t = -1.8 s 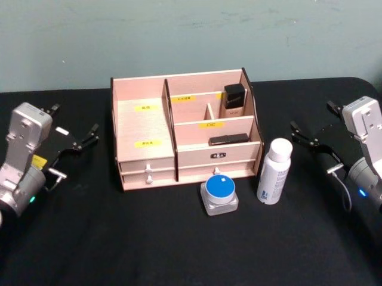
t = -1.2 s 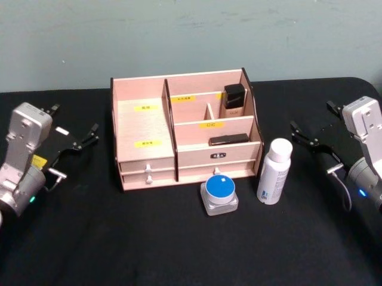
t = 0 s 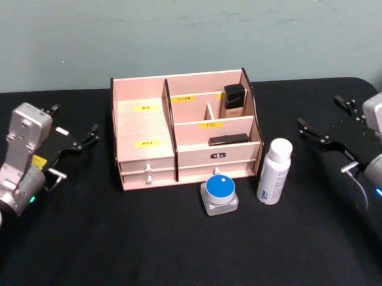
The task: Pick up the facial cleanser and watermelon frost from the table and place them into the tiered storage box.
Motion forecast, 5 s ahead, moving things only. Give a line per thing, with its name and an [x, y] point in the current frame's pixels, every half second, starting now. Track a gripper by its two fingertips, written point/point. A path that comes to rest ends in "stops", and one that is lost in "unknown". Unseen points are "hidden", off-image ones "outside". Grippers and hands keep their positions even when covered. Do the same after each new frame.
robot's right gripper: [302, 121]/[338, 99] [317, 118]/[354, 91] [312, 146]/[348, 114] [304, 175]/[334, 146] [289, 186]/[315, 162] [277, 180]/[303, 156] [267, 174]/[292, 150] [259, 170]/[284, 147] [257, 170]/[282, 146] [260, 166]/[278, 149] [263, 163]/[278, 150]

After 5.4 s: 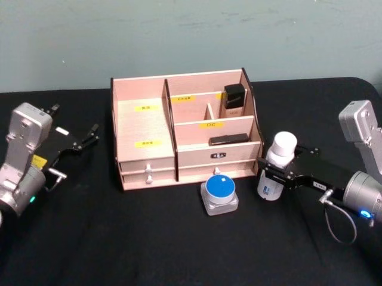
white facial cleanser bottle: [277, 166] [265, 151] [235, 126] [208, 92] [202, 87] [196, 83] [191, 80] [190, 87] [190, 94] [191, 100] [191, 102]
robot's right gripper: [262, 160]/[277, 146] [249, 147]/[264, 129] [212, 123]/[228, 104] [191, 87]/[208, 71] [177, 76]/[194, 62] [175, 73]/[192, 59] [175, 75]/[192, 61] [177, 82]/[193, 69] [174, 89]/[191, 77] [176, 96]/[192, 84] [177, 98]/[193, 85]

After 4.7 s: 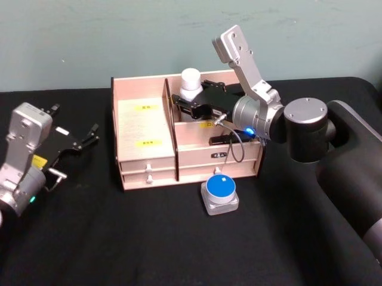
robot's right gripper: [177, 98]/[193, 86] [175, 99]/[195, 84] [175, 96]/[201, 75] [188, 103]/[214, 78] [212, 146]/[237, 119] [217, 192]/[243, 167] [218, 202]/[244, 177] [213, 203]/[238, 177] [207, 201]/[232, 175] stops

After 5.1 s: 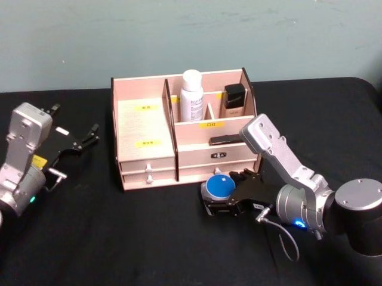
clear jar with blue lid: [220, 195] [218, 195] [217, 196] [200, 183] [173, 161] [146, 139] [142, 131] [143, 128] [145, 125] stops
robot's right gripper: [208, 201]/[233, 176] [211, 197]/[229, 179] [211, 197]/[229, 179] [203, 187]/[221, 168] [167, 169]/[184, 146] [136, 142]/[155, 121] [132, 128]/[151, 109] [137, 121]/[156, 103] [137, 124]/[156, 107] [135, 118]/[161, 95] [137, 109]/[165, 82]

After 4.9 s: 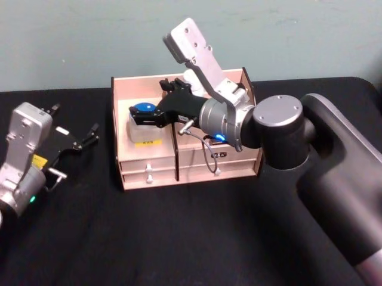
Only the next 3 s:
robot's right gripper: [135, 111]/[164, 85] [167, 92]/[198, 65] [242, 57]/[279, 39] [286, 53]/[324, 41] [290, 73]/[326, 63] stops

